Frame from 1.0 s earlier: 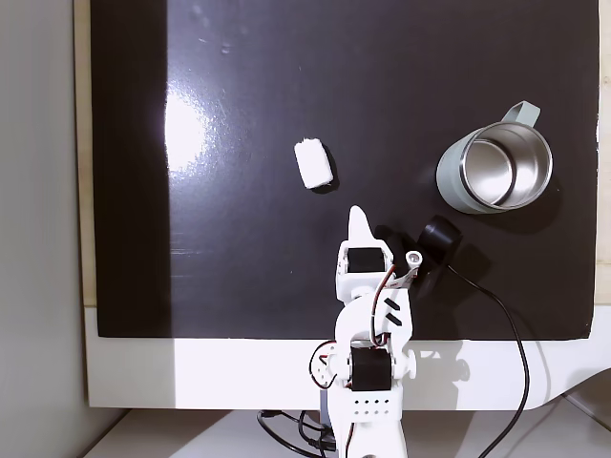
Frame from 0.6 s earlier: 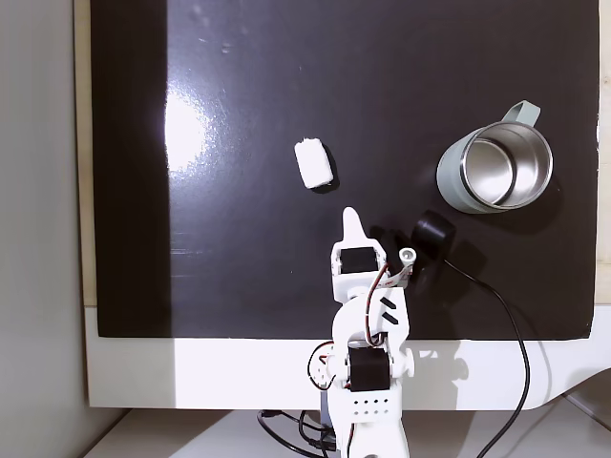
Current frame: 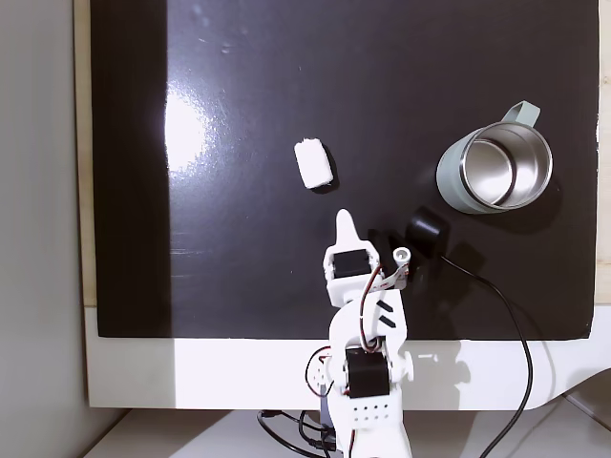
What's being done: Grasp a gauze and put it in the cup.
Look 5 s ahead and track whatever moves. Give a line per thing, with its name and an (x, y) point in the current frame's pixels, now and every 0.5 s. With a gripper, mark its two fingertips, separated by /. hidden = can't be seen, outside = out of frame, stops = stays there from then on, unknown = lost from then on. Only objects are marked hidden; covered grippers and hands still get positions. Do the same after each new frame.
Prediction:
gripper: (348, 210)/(348, 210) (337, 177)/(337, 175) (343, 152)/(314, 138) (339, 168)/(302, 161) (333, 163)/(298, 157) (331, 163)/(312, 161) (332, 157)/(325, 156) (384, 126)/(376, 123) (549, 145)/(543, 138) (550, 162)/(545, 156) (515, 168)/(505, 157)

